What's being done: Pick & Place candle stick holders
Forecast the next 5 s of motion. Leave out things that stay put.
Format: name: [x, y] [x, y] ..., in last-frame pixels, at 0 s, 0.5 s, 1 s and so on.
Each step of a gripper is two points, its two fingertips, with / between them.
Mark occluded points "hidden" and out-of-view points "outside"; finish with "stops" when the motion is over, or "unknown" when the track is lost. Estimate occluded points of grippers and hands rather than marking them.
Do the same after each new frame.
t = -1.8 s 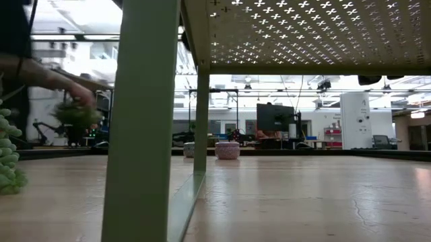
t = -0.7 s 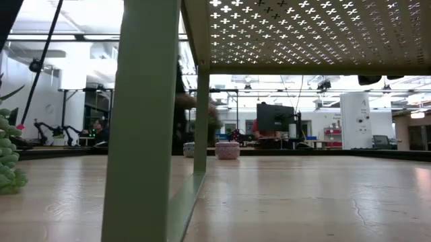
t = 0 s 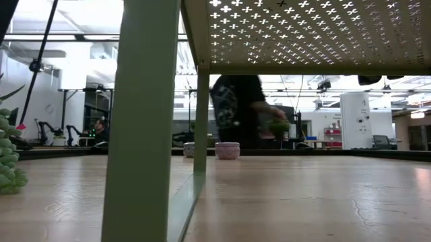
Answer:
black robot gripper: [300, 13]/[276, 19] [300, 13]/[276, 19] [300, 13]/[276, 19] [300, 13]/[276, 19] [303, 15]/[280, 20] [306, 17]/[283, 22] [292, 17]/[271, 22] [258, 54]/[242, 56] [215, 116]/[207, 114] [221, 116]/[207, 114] [228, 113]/[216, 111]

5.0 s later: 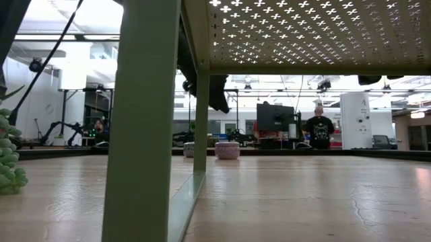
black robot gripper: [228, 113]/[216, 111] [227, 122]/[215, 121] [231, 124]/[222, 126] [231, 136]/[222, 136] [233, 142]/[223, 141] [234, 148]/[224, 146] [243, 129]/[232, 127] [257, 93]/[245, 93] [271, 58]/[258, 59] [287, 38]/[272, 41] [306, 29]/[287, 33]

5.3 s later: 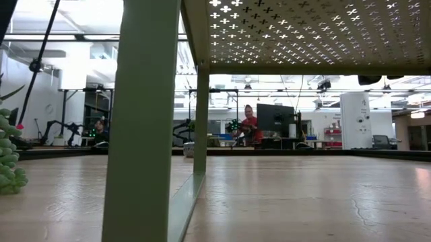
black robot gripper: [317, 24]/[296, 28] [330, 20]/[306, 26] [340, 20]/[313, 27] [339, 21]/[311, 28] [338, 23]/[308, 29] [318, 24]/[290, 31] [234, 33]/[215, 38] [196, 66]/[181, 66] [183, 87]/[166, 88] [184, 107]/[169, 108] [190, 131]/[176, 130]

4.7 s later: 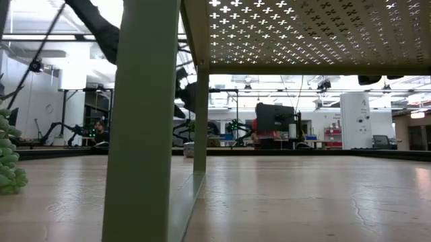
black robot gripper: [185, 118]/[170, 118] [193, 139]/[181, 139] [197, 147]/[185, 146] [199, 151]/[188, 149] [206, 142]/[196, 140] [232, 99]/[219, 99] [257, 56]/[242, 58] [280, 30]/[263, 34] [299, 30]/[279, 35] [310, 31]/[290, 36] [312, 34]/[290, 38]

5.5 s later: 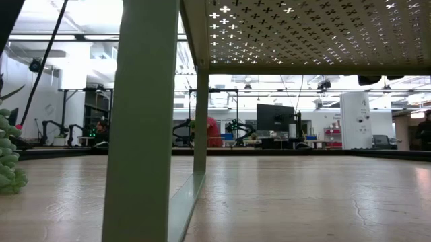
black robot gripper: [313, 37]/[290, 40] [307, 32]/[279, 36] [265, 21]/[241, 26] [206, 22]/[188, 28] [175, 35]/[160, 39] [143, 49]/[132, 50] [118, 52]/[111, 53] [110, 50]/[106, 51] [111, 57]/[108, 58] stops

